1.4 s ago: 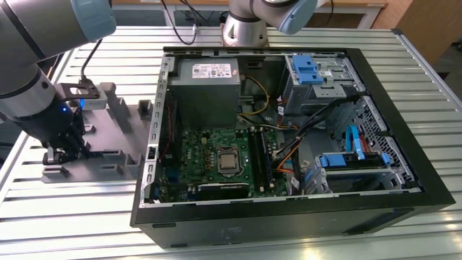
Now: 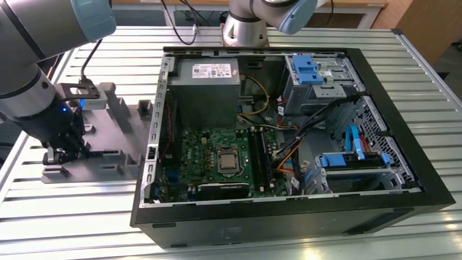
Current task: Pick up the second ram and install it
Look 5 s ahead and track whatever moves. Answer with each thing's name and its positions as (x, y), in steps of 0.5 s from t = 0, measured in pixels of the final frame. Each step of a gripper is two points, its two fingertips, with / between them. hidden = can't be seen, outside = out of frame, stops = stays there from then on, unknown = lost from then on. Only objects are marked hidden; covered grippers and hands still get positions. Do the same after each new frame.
RAM stick: (86, 155) (85, 154) (84, 153) (83, 153) (82, 152) (81, 151) (81, 151) (80, 150) stops
gripper: (84, 156)/(84, 158) (84, 156)/(83, 158) (83, 155)/(82, 157) (82, 154)/(81, 155) (81, 153)/(81, 155) (81, 153)/(81, 155) (80, 152)/(80, 154) (79, 151)/(79, 153) stops

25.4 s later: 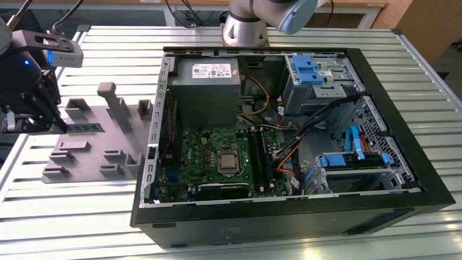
gripper: (61, 131)/(60, 133) (60, 130)/(59, 132) (60, 130)/(59, 132) (59, 129)/(58, 131) (58, 128)/(57, 130) (57, 127)/(57, 129) (57, 126)/(56, 128) stops

